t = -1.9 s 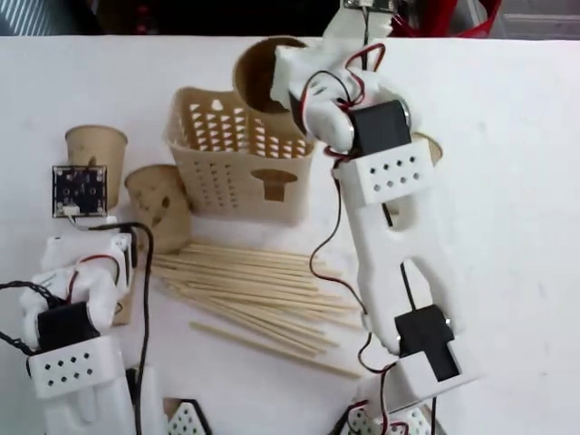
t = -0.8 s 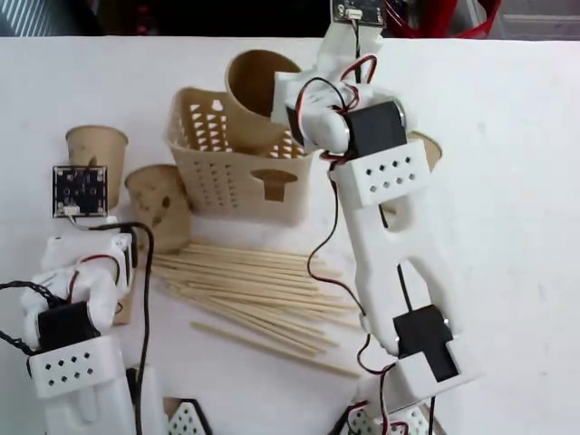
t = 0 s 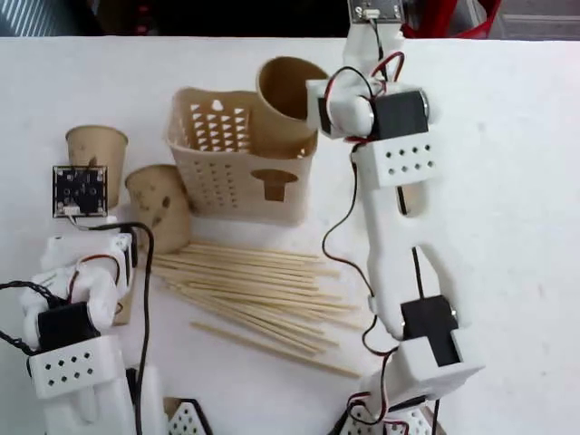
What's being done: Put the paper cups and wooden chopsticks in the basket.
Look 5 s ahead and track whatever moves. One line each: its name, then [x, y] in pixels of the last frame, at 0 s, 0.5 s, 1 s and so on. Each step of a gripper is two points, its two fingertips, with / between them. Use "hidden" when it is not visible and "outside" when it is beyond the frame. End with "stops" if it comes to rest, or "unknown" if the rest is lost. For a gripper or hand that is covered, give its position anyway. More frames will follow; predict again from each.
brown paper cup: [289, 108] [283, 125] [277, 140] stops
brown paper cup: [104, 280] [104, 280] [104, 280] [105, 280] [108, 280] [111, 280] [109, 273] [90, 244] [63, 238] [73, 239] [36, 222]
left gripper: [116, 258]/[101, 258] [88, 249]/[68, 251] [71, 237]/[44, 243] [95, 228]/[55, 238] [99, 249]/[69, 257] [111, 259]/[83, 263] [99, 249]/[87, 253] [71, 222]/[60, 228] [44, 216]/[34, 223] [75, 230]/[63, 231] [62, 225]/[49, 223]
right gripper: [314, 108]/[326, 108] [309, 127]/[326, 126] [310, 160]/[331, 157] [334, 238]/[353, 230] [344, 294]/[360, 285] [348, 309]/[364, 300] [349, 310]/[365, 302] [355, 308]/[372, 300] [359, 306]/[375, 299] [359, 306]/[375, 299] [365, 303]/[381, 298]

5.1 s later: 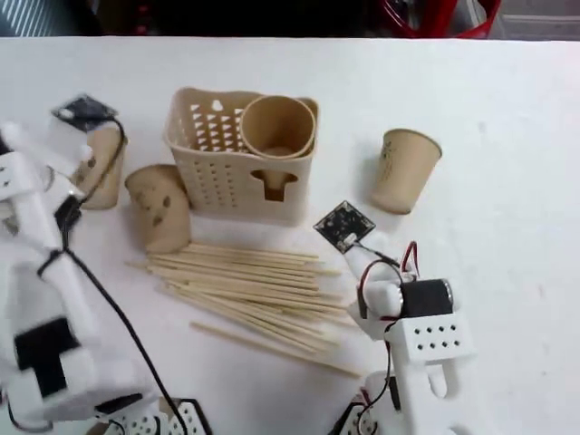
brown paper cup: [25, 217] [106, 185] [187, 152] [267, 120] hidden [275, 126] [277, 132] stops
left gripper: [56, 223]/[43, 221] [132, 198]/[121, 196] [208, 174]/[198, 170] [285, 150]/[275, 145] [283, 140]/[272, 135] [271, 133]/[257, 128] [254, 123]/[232, 118] [252, 132]/[229, 126] [235, 127]/[210, 121] [117, 158]/[89, 159] [139, 234]/[116, 236]
right gripper: [366, 303]/[382, 297] [377, 300]/[393, 296] [387, 298]/[404, 295] [398, 295]/[414, 294] [398, 295]/[414, 294] [398, 295]/[414, 294] [398, 295]/[414, 294] [398, 295]/[414, 294] [398, 295]/[414, 294] [416, 232]/[435, 231] [408, 138]/[432, 136]

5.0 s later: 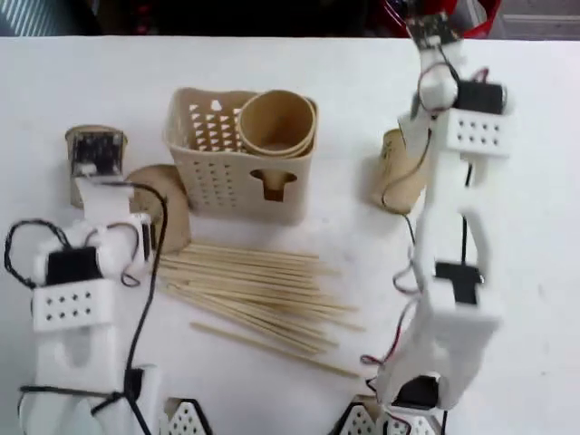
brown paper cup: [406, 170] [405, 172] [411, 203] [417, 234] [420, 264] [426, 275] [432, 281] [398, 211] [315, 131] [275, 115] [275, 118]
right gripper: [408, 138]/[432, 136] [396, 140]/[418, 141] [407, 170]/[426, 171] [418, 199]/[435, 201] [445, 244]/[460, 248] [457, 270]/[470, 275] [456, 282]/[469, 288] [426, 219]/[441, 221] [345, 140]/[360, 138] [302, 119]/[317, 116] [298, 120]/[314, 116]

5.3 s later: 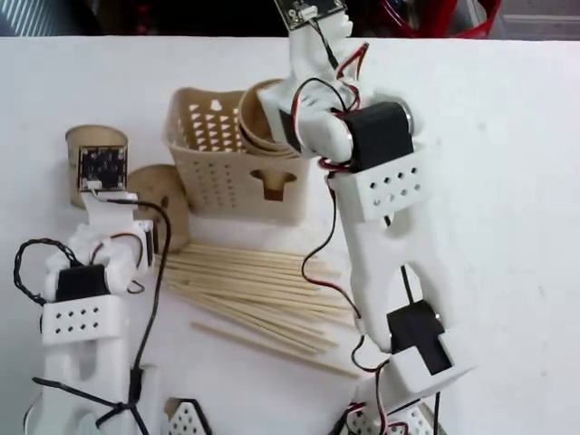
brown paper cup with leaf print: [96, 167] [96, 167] [96, 167] [96, 167] [96, 167] [96, 167] [67, 208] [42, 233] [52, 257] [57, 275] [38, 284]
left gripper: [141, 241]/[120, 244] [106, 208]/[81, 213] [71, 176]/[42, 183] [67, 143]/[35, 155] [101, 117]/[71, 137] [106, 124]/[80, 141] [71, 166]/[49, 178] [13, 196]/[2, 205] [24, 223]/[8, 234] [50, 250]/[21, 262] [27, 281]/[16, 289]
right gripper: [295, 121]/[312, 117] [323, 170]/[342, 165] [350, 218]/[372, 212] [365, 262]/[387, 256] [364, 292]/[382, 286] stops

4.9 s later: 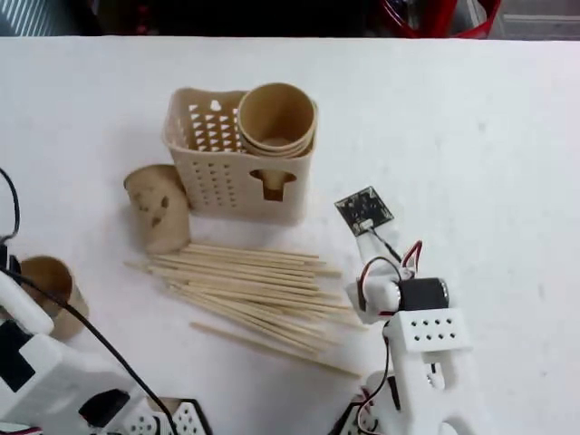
brown paper cup with leaf print: [47, 296] [3, 234] [139, 125] [250, 111] [292, 113] [293, 110] [292, 109] [285, 113] [279, 117] stops
left gripper: [27, 281]/[16, 289] outside [132, 101]/[118, 105] [215, 109]/[202, 108] [258, 110]/[245, 107] [261, 105]/[248, 102] [263, 102]/[249, 98] [259, 105]/[241, 101] [247, 115]/[227, 111] [205, 153]/[182, 149] [164, 191]/[137, 187]
right gripper: [364, 295]/[382, 289] [362, 297]/[381, 292] [391, 288]/[409, 286] [391, 279]/[411, 275] [387, 276]/[409, 272] stops

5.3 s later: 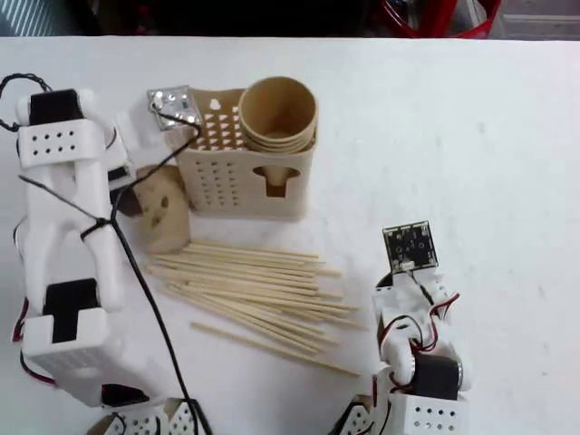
brown paper cup with leaf print: [159, 208] [160, 207] [163, 207] [171, 215] [172, 217] [173, 216] [175, 210] [175, 210] [179, 214] [186, 218] [191, 222]
left gripper: [139, 214]/[111, 210] [147, 207]/[120, 205] [150, 216]/[123, 209] [146, 231]/[122, 218] [97, 225]/[72, 229] [102, 226]/[73, 237] [148, 228]/[122, 232] [140, 241]/[120, 235] [134, 232]/[112, 236] [144, 220]/[120, 229] [152, 210]/[127, 223]

